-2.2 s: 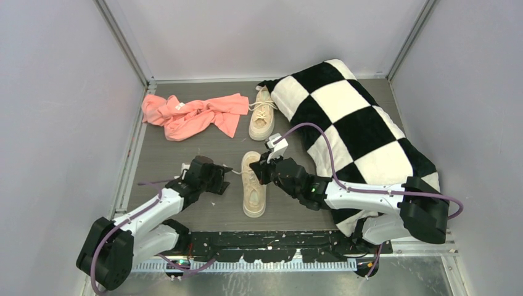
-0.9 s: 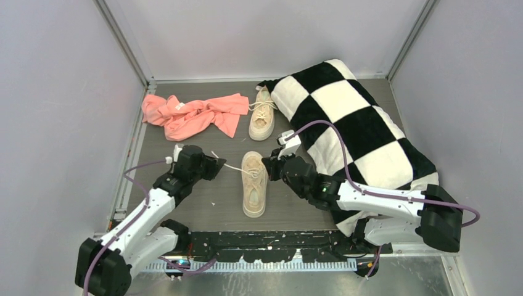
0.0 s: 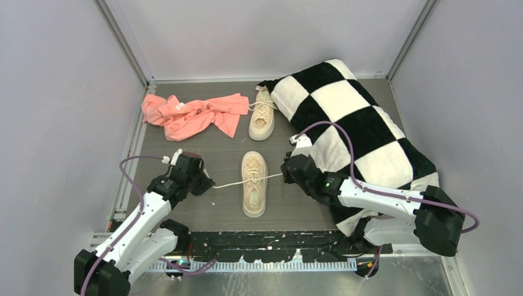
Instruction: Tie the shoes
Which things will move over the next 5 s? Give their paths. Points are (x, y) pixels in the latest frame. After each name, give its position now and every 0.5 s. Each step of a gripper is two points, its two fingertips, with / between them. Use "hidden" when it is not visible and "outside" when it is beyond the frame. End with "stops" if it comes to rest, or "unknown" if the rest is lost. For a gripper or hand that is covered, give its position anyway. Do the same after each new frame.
robot's left gripper: (212, 183)/(213, 183) (205, 167)/(205, 166) (201, 193)/(202, 193) (195, 169)/(195, 169) (195, 184)/(195, 184) (191, 186)/(191, 185) (187, 177)/(188, 176) (193, 195)/(194, 194) (194, 193)/(196, 190) (203, 175)/(213, 169) (223, 182)/(231, 179)
robot's right gripper: (283, 166)/(284, 166) (287, 160)/(288, 160) (292, 175)/(292, 175) (288, 164)/(288, 164) (293, 172)/(294, 172) (291, 168)/(291, 168) (292, 167)/(292, 167) (293, 178)/(293, 178) (289, 179)/(293, 179) (295, 168)/(311, 168) (300, 160)/(317, 160)

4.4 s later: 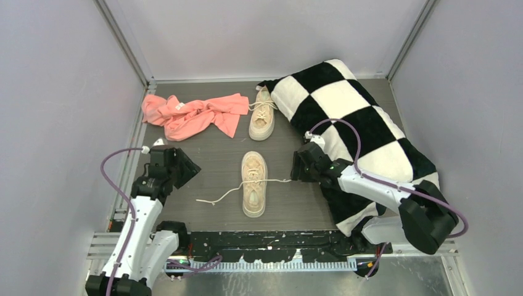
robot's left gripper: (190, 176)/(200, 168) (226, 182)/(235, 180) (224, 187)/(228, 184) (224, 182)/(231, 181) (227, 188)/(238, 188) (231, 184)/(241, 185) (232, 182)/(233, 183) (233, 175)/(234, 175) (229, 175)/(229, 175) (205, 176)/(206, 175) (208, 179)/(209, 179)
robot's right gripper: (292, 174)/(307, 175) (299, 159)/(316, 159) (299, 160)/(317, 160) (299, 160)/(317, 160) (298, 161)/(315, 162) (298, 162)/(315, 162) (297, 162)/(314, 162) (273, 157)/(288, 154) (249, 176)/(256, 169) (241, 188)/(245, 180) (243, 183)/(246, 177)

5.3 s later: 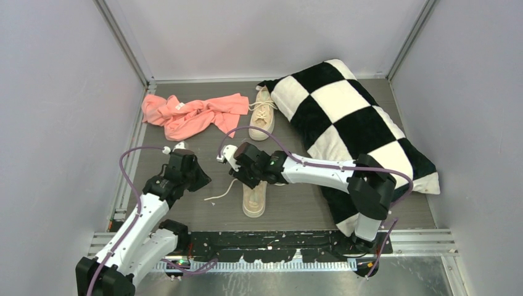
robot's left gripper: (209, 179)/(210, 179) (209, 181)/(209, 180) (216, 180)/(217, 179) (230, 172)/(236, 170) (240, 168)/(245, 168) (245, 170)/(250, 170) (248, 169)/(252, 170) (249, 168)/(250, 168) (244, 168)/(252, 171) (245, 167)/(253, 170) (252, 164)/(256, 166)
robot's right gripper: (244, 182)/(248, 176) (242, 182)/(246, 174) (245, 175)/(245, 175) (253, 170)/(253, 170) (252, 167)/(253, 167) stops

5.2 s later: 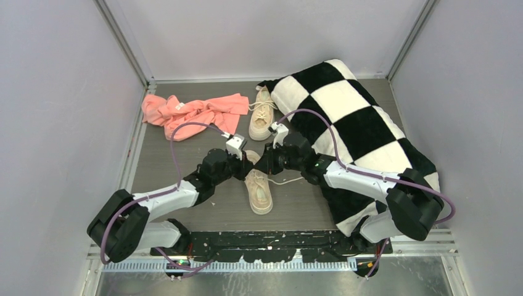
robot's left gripper: (254, 164)/(255, 164) (251, 161)/(251, 161) (220, 163)/(221, 163) (214, 170)/(216, 170) (218, 172)/(226, 171) (232, 176)/(242, 179) (237, 172)/(246, 177) (245, 172)/(246, 173) (244, 167)/(245, 167) (245, 171)/(245, 172) (244, 171)/(245, 172)
robot's right gripper: (255, 166)/(257, 165) (254, 157)/(261, 154) (251, 159)/(260, 156) (250, 167)/(255, 165) (252, 170)/(252, 170) (252, 177)/(252, 177) (252, 177)/(252, 177) (252, 177)/(252, 177) (249, 172)/(257, 166) (250, 171)/(257, 167) (250, 181)/(256, 176)

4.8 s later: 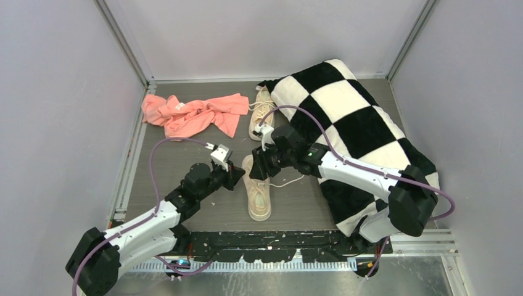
robot's left gripper: (244, 170)/(245, 170) (244, 174)/(245, 174) (244, 174)/(245, 175) (244, 175)/(245, 175) (248, 187)/(248, 188) (253, 191)/(254, 191) (243, 179)/(251, 184) (242, 181)/(253, 187) (240, 173)/(254, 179) (239, 175)/(256, 181) (246, 173)/(262, 178)

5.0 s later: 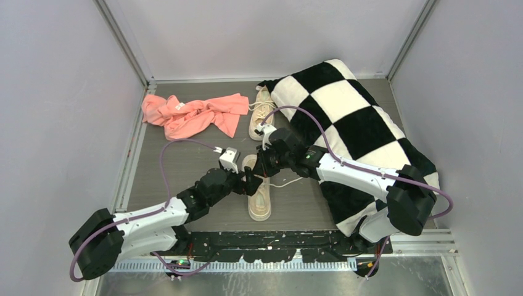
robot's left gripper: (246, 173)/(262, 178) (250, 175)/(263, 179) (253, 177)/(262, 180) (256, 177)/(261, 178) (256, 178)/(261, 179) (258, 178)/(259, 179) (259, 181)/(259, 182) (261, 184)/(262, 185) stops
robot's right gripper: (254, 172)/(254, 172) (254, 172)/(254, 172) (254, 172)/(254, 172) (254, 172)/(254, 172) (254, 172)/(254, 172) (252, 172)/(257, 170) (274, 153)/(282, 151) (284, 161)/(289, 161) (302, 168)/(313, 168) (301, 166)/(303, 166) (278, 153)/(278, 153)

